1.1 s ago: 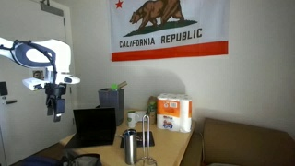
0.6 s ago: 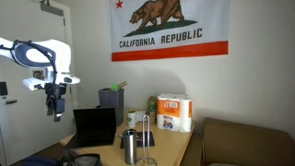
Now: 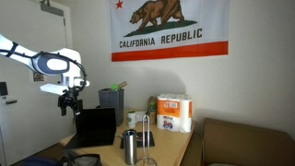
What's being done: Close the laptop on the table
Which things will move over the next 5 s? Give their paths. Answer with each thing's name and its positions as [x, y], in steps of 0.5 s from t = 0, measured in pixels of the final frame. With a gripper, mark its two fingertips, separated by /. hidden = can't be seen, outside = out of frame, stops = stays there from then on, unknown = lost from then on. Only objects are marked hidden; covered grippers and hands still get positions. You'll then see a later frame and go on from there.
gray laptop: [93, 128] [93, 128] [93, 128] [93, 128] [92, 129] [92, 130] [91, 134] [91, 138] stops
gripper: [77, 118]/[65, 115] [94, 113]/[81, 113] [98, 102]/[87, 104] [96, 106]/[85, 108] [95, 110]/[84, 111] [94, 114]/[83, 115] [91, 127]/[79, 127] [86, 139]/[73, 139] [82, 146]/[68, 145] [82, 145]/[69, 145] [86, 139]/[73, 139]

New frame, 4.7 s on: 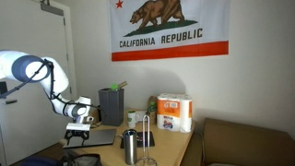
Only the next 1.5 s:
gripper: [82, 144]/[69, 144] [89, 134]/[76, 134] [95, 115]/[82, 115] [96, 106]/[83, 106]

